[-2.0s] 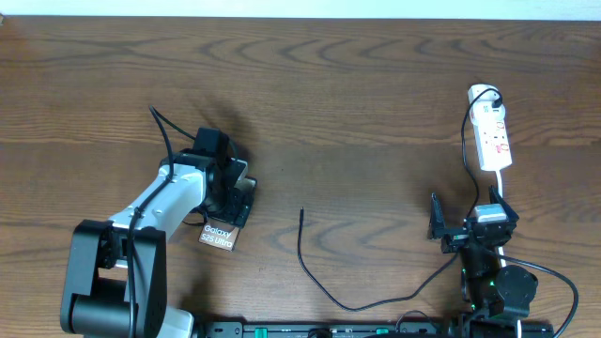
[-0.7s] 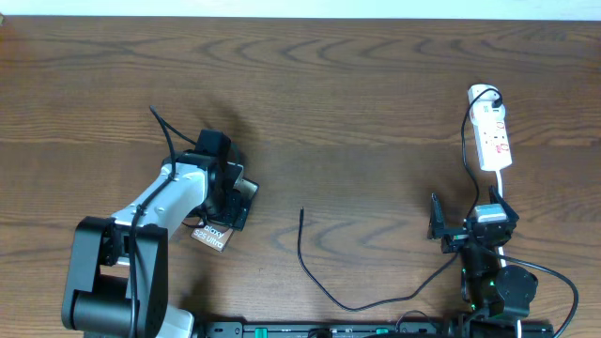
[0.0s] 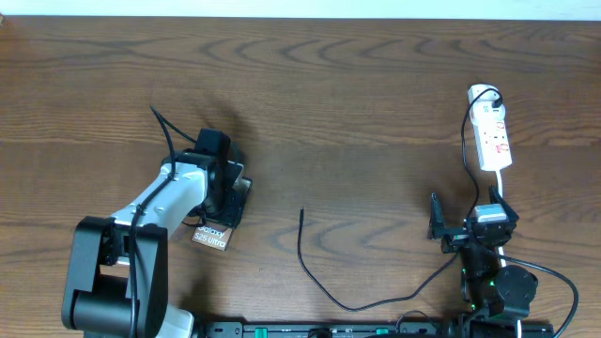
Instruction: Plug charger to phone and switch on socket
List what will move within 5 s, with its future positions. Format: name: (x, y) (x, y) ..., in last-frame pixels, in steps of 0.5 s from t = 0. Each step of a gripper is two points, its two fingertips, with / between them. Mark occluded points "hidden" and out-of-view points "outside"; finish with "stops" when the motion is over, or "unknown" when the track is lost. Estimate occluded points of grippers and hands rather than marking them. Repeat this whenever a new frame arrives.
Galaxy smartphone: (223, 212) (223, 212) (224, 209) (228, 186) (277, 173) (290, 137) (303, 100) (313, 71) stops
robot's left gripper: (208, 214)/(235, 223) (207, 214)/(235, 223) (208, 211)/(237, 218) (214, 188)/(244, 193) (267, 178)/(290, 178) (309, 122)/(317, 110) (316, 96)/(317, 65) (315, 87)/(313, 52) stops

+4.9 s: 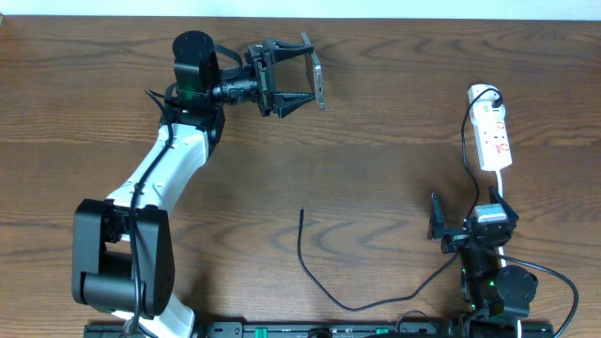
Galaxy smartphone: (313, 71) (312, 70) (312, 69) (312, 69) (311, 67) (308, 63) (306, 60) (306, 60) (309, 66) (322, 84) (342, 101)
robot's left gripper: (315, 88)/(312, 51) (315, 86)/(311, 49) (314, 84)/(310, 48) (314, 84)/(310, 48) (314, 84)/(310, 48) (312, 78)/(306, 41) (310, 75)/(304, 39) (310, 76)/(304, 40) (308, 83)/(306, 49) (322, 106)/(327, 74) (341, 117)/(349, 87)
robot's right gripper: (434, 195)/(488, 188) (434, 195)/(488, 188) (434, 195)/(488, 188) (434, 195)/(488, 188) (434, 195)/(488, 188) (434, 194)/(487, 188) (419, 199)/(463, 190) (416, 191)/(456, 171) (379, 160)/(410, 144) (343, 163)/(376, 141) (347, 159)/(382, 138)

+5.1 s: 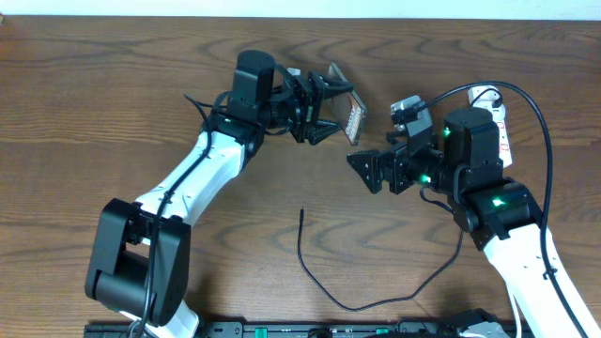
Galaxy smartphone: (347, 103) (361, 111) (362, 111) (364, 111) (364, 111) (362, 110) (362, 110) (363, 101) (367, 77) (371, 53) (350, 45)
robot's left gripper: (345, 120)/(353, 89) (356, 128)/(366, 98) (354, 123)/(364, 94) (360, 126)/(371, 97) (360, 126)/(370, 96) (358, 124)/(369, 95) (358, 125)/(369, 96) (357, 125)/(368, 96) (355, 125)/(372, 91) (305, 82)/(311, 51) (303, 43)/(301, 11)
robot's right gripper: (350, 155)/(387, 137) (355, 134)/(389, 126) (356, 124)/(388, 121) (356, 125)/(387, 124) (355, 128)/(381, 127) (351, 131)/(371, 127) (352, 131)/(365, 128) (364, 128)/(364, 128) (374, 125)/(374, 125) (393, 64)/(393, 64) (346, 67)/(346, 67)

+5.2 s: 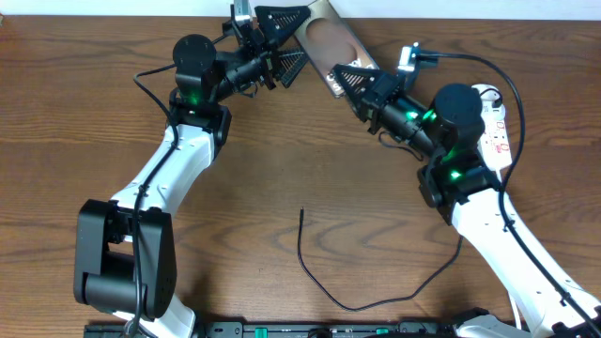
Galaxy smartphone: (335, 47) (317, 60) (318, 58) (312, 58) (210, 44) (192, 72) stops
robot's left gripper: (310, 44)/(308, 11) (306, 31)/(304, 16) (305, 24)/(305, 23) (295, 21)/(294, 20) (190, 14)/(190, 12) (179, 36)/(178, 35) stops
robot's right gripper: (334, 71)/(334, 71) (318, 82)/(318, 82) (318, 81)/(318, 81) (316, 61)/(318, 89) (317, 89)/(330, 110) (283, 178)/(320, 189) (288, 196)/(331, 200) (290, 192)/(335, 197) (281, 223)/(320, 225) (284, 225)/(318, 229) (291, 223)/(315, 226)

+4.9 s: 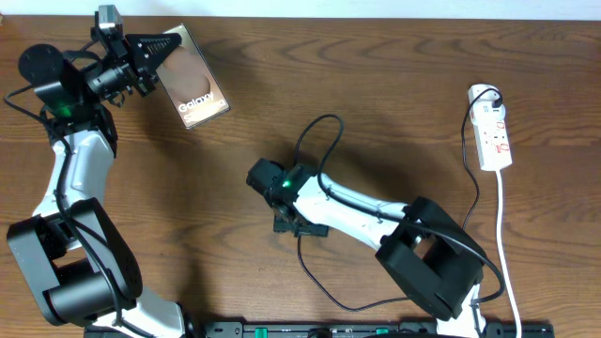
Galaxy smartphone: (191, 76) (191, 76) (188, 76) (178, 77) (182, 81) (190, 74) (198, 67) (205, 69) (208, 70) (210, 69) (213, 68)
black charger cable: (428, 281) (428, 281) (408, 271) (386, 256) (380, 244) (375, 238) (371, 232) (370, 231) stops
robot's left gripper: (179, 39)/(179, 38) (179, 39)/(179, 38) (179, 39)/(179, 38) (164, 40)/(163, 39) (171, 46)/(171, 45) (186, 25)/(186, 25) (185, 24)/(185, 24) (189, 28)/(188, 28) (197, 29)/(197, 28) (201, 30)/(201, 29) (202, 31)/(202, 31)
robot's right gripper: (290, 223)/(316, 227) (301, 224)/(305, 225) (272, 218)/(272, 218) (251, 170)/(251, 170) (241, 163)/(241, 163) (236, 151)/(236, 151) (235, 148)/(235, 148) (239, 141)/(239, 141) stops

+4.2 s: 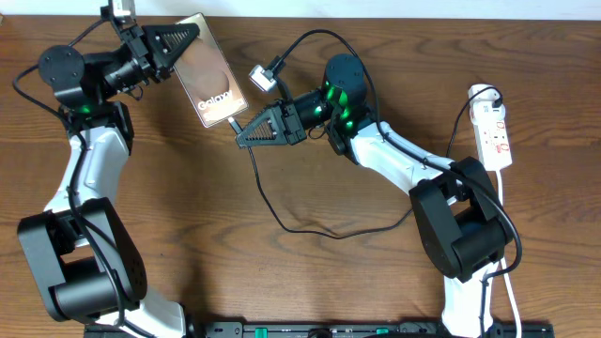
Galaxy smartphone: (208, 70) (211, 69) (214, 67) (217, 69) (225, 85) (203, 87) (190, 87) (189, 87) (241, 98) (255, 126) (254, 147)
black charger cable: (370, 231) (369, 229) (369, 227) (368, 225) (368, 226) (356, 222) (349, 219) (348, 218) (373, 230) (391, 249) (398, 260)
robot's left gripper: (198, 29)/(198, 28) (203, 31)/(202, 31) (200, 27)/(200, 26) (213, 28)/(213, 28) (228, 46)/(228, 46) (206, 46)/(206, 46) (183, 46)/(183, 46) (184, 47)/(184, 46) (249, 63)/(249, 62) (253, 108)/(253, 107) (245, 127)/(246, 126)
robot's right gripper: (240, 141)/(240, 141) (241, 142)/(241, 142) (239, 137)/(239, 137) (239, 138)/(239, 138) (240, 127)/(237, 122) (258, 114)/(255, 110) (297, 94)/(303, 115) (334, 123)/(359, 143) (419, 113)/(470, 125) (425, 122)/(478, 133) (422, 121)/(475, 131)

